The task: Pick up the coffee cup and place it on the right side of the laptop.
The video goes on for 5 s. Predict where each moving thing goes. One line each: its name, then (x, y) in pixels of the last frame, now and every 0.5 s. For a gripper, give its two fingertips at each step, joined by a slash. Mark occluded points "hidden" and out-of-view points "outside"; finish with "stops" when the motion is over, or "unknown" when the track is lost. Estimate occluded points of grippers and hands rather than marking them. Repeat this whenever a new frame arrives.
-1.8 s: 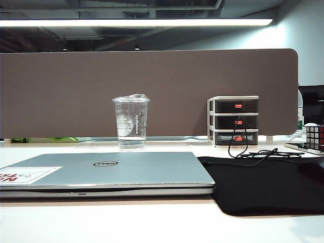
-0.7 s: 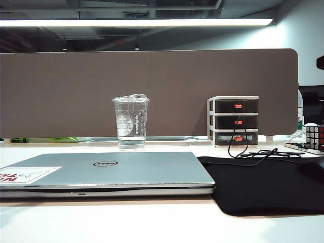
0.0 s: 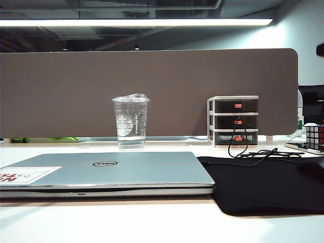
robot's left gripper: outside outside outside (15, 40)/(45, 25) (40, 65)/(69, 57) (67, 88)/(91, 85) (95, 112)/(113, 110) (106, 123)/(121, 121) (118, 125)/(129, 123) (129, 126)/(138, 124) (136, 124)/(146, 123)

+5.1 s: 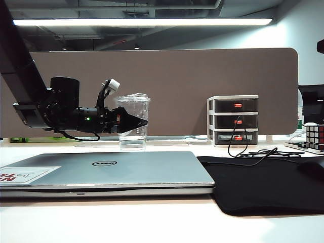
clear plastic lidded coffee cup: (133, 121) (133, 121) (142, 115) (163, 99) (189, 86) (224, 85) (238, 96) (259, 101) (261, 122) (260, 127) (260, 127)
robot's left gripper: (137, 123)/(147, 123) (139, 117)/(149, 118) (142, 117)/(148, 116) (157, 106)/(162, 105) (200, 78)/(207, 73) (238, 76)/(245, 68) (251, 94)/(258, 87) (273, 89)/(284, 85) (274, 115)/(288, 116) (270, 125)/(289, 127) (243, 125)/(249, 123)

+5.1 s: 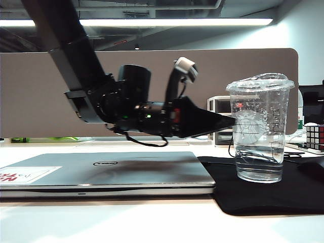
robot's left gripper: (235, 124)/(236, 121) (189, 120)/(189, 119) (155, 77)/(155, 77) (68, 54)/(70, 53) (23, 61)/(25, 60) outside outside outside outside outside outside

